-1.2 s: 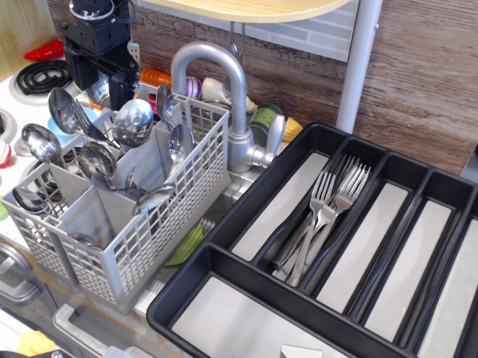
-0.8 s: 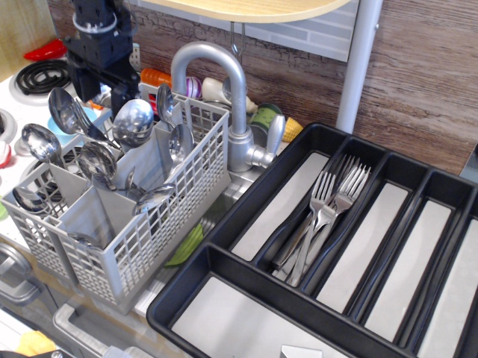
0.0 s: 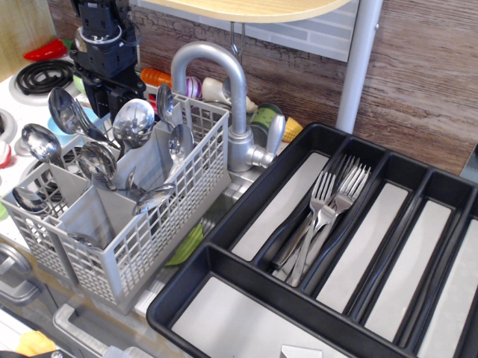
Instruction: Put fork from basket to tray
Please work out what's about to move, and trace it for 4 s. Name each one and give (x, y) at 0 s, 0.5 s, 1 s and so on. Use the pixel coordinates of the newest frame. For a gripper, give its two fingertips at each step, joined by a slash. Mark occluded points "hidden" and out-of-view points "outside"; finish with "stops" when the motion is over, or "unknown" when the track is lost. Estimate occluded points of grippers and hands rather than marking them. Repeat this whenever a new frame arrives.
silver metal fork: hidden hidden (132, 10) (165, 37) (220, 81) (263, 149) (285, 188) (291, 213) (300, 223)
black robot gripper: (102, 119)/(117, 124) (105, 108)/(122, 111) outside outside (196, 31)/(229, 39) (243, 98)/(274, 105) (268, 142)/(298, 150) (260, 166)/(298, 178) (255, 171)/(304, 186)

